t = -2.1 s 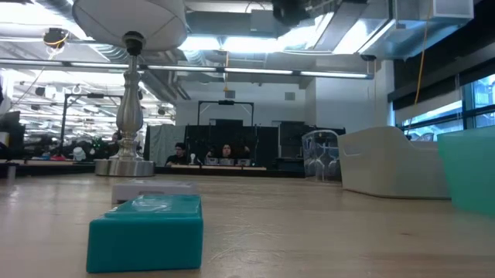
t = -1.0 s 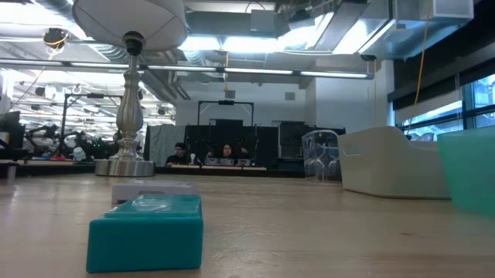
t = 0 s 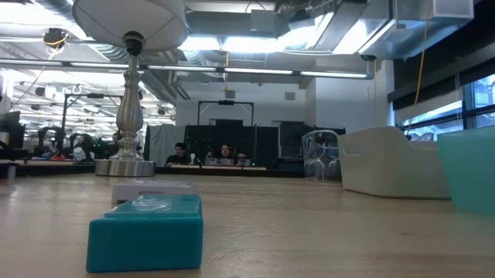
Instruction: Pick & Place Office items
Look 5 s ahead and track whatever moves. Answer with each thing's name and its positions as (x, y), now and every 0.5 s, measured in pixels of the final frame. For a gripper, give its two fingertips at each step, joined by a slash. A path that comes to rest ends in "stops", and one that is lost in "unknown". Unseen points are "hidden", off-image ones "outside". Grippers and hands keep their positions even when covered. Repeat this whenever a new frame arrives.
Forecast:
small grey adapter: hidden hidden hidden hidden hidden (340, 40) (393, 83) hidden hidden hidden hidden
robot's left gripper: outside outside outside outside outside outside outside outside outside outside (56, 41)/(75, 21)
robot's right gripper: outside outside outside outside outside/(248, 12) (329, 25)/(345, 49) (402, 117)/(425, 126) (391, 151)/(418, 164) (384, 152)/(414, 164) (382, 141)/(413, 158) (320, 34)/(332, 65)

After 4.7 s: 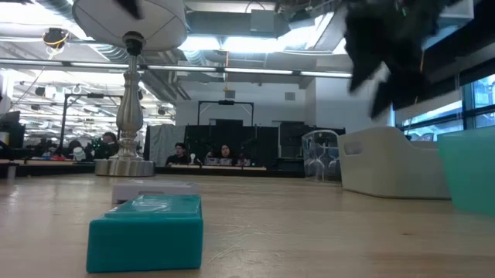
red wall charger: hidden hidden hidden hidden hidden hidden hidden hidden hidden (1, 14) (94, 1)
robot's left gripper: (141, 19)/outside outside/(8, 37) outside outside outside outside outside outside outside outside outside
robot's right gripper: (354, 102)/(377, 125) (315, 25)/(322, 52) (303, 32)/(313, 50) (301, 31)/(315, 52) (301, 31)/(315, 52) (301, 31)/(315, 53) (301, 31)/(315, 53) (301, 31)/(315, 53) (301, 31)/(315, 53) (301, 30)/(316, 53) (284, 2)/(302, 38)

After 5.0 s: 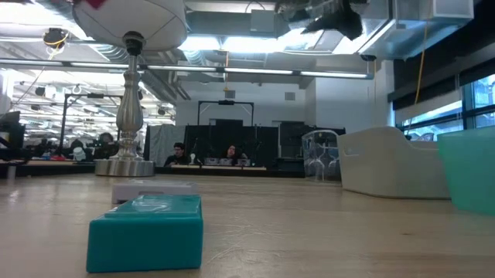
red wall charger: (94, 1) (160, 18) (224, 43) (231, 43) (240, 35) (239, 45) (268, 70) (372, 87) (423, 118) (431, 134) (433, 144)
robot's left gripper: outside (165, 19)/(171, 20) (226, 45)/(234, 44) (238, 46)/(246, 40) (246, 36)/(254, 29) (247, 34)/(256, 26) (243, 26)/(252, 17) (226, 35)/(234, 25) (220, 40)/(230, 32) stops
robot's right gripper: (284, 2)/(302, 38) outside outside/(245, 38) (227, 12)/(247, 58) (230, 24)/(251, 65) (237, 38)/(246, 56) (251, 55)/(259, 68) (356, 76)/(364, 84) (411, 107)/(419, 108) (429, 144)/(435, 138) (425, 151)/(433, 143)

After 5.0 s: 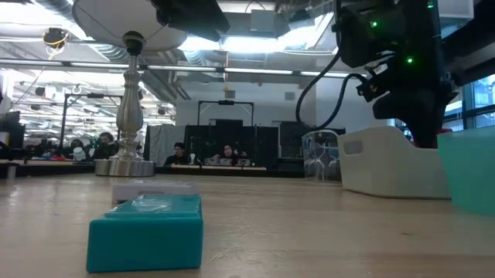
large grey power adapter: hidden hidden hidden hidden hidden hidden hidden hidden hidden (167, 35) (184, 26)
robot's left gripper: (220, 41)/(230, 31) (220, 42)/(230, 31) (205, 41)/(209, 17) (53, 76)/(20, 45) outside outside outside outside (69, 84)/(82, 57) (195, 28)/(203, 17) (214, 31)/(222, 19)
robot's right gripper: (425, 151)/(433, 143) (417, 157)/(433, 142) (340, 86)/(360, 90) (280, 23)/(305, 43) (261, 21)/(292, 45) (260, 25)/(287, 49) (262, 27)/(286, 50) (260, 31)/(284, 53) (243, 12)/(269, 43) outside/(257, 39) outside/(225, 33)

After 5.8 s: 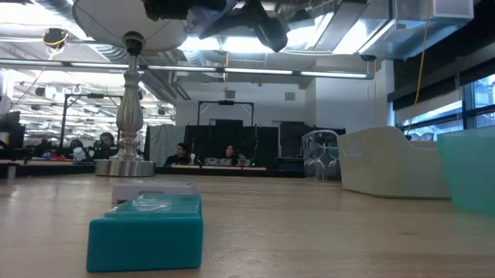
large grey power adapter: (210, 11) (262, 19) (369, 39) (421, 93) (434, 126) hidden hidden hidden hidden hidden hidden
flat white box: (155, 192) (155, 192) (155, 192) (155, 192) (155, 192) (155, 192) (155, 192) (155, 192) (154, 193) (163, 162) (192, 62)
beige plastic bin: (403, 163) (403, 163) (403, 163) (403, 163) (403, 163) (403, 163) (403, 163) (403, 163) (403, 163) (398, 163) (384, 163)
robot's left gripper: (219, 19)/(225, 6) (213, 14)/outside (206, 20)/outside (205, 22)/outside (205, 23)/outside (192, 38)/outside (88, 59)/outside (134, 125)/(99, 120) (153, 199)/(133, 219) (144, 204)/(134, 209) (192, 66)/(195, 56)
robot's right gripper: (186, 12)/(199, 31) (214, 32)/(226, 47) (346, 48)/(354, 54) (408, 124)/(418, 121) (399, 137)/(411, 134) (395, 138)/(412, 134) (388, 139)/(411, 133) (374, 138)/(397, 135) (369, 138)/(392, 135) (367, 137)/(390, 138) (268, 61)/(296, 103)

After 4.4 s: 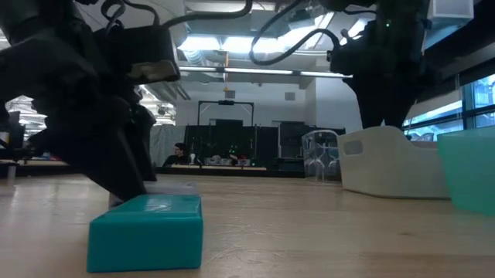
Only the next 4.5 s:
flat white box: (153, 194) (189, 76) (195, 41) (198, 36) (215, 19) (220, 22) (259, 24) (456, 11) hidden hidden
beige plastic bin: (403, 163) (386, 163) stops
robot's left gripper: (141, 216)/(128, 226) (187, 93)/(188, 84) (194, 49)/(198, 40) (196, 47)/(200, 38) (215, 31)/(219, 23) (217, 34)/(221, 25) (208, 46)/(214, 14) (174, 67)/(178, 25) (177, 62)/(181, 19) (168, 82)/(173, 39)
robot's right gripper: (368, 137)/(390, 136) (304, 97)/(332, 125) outside/(247, 55) (210, 1)/(233, 52) outside/(230, 49) (216, 16)/(223, 32) (240, 22)/(245, 33) outside outside outside

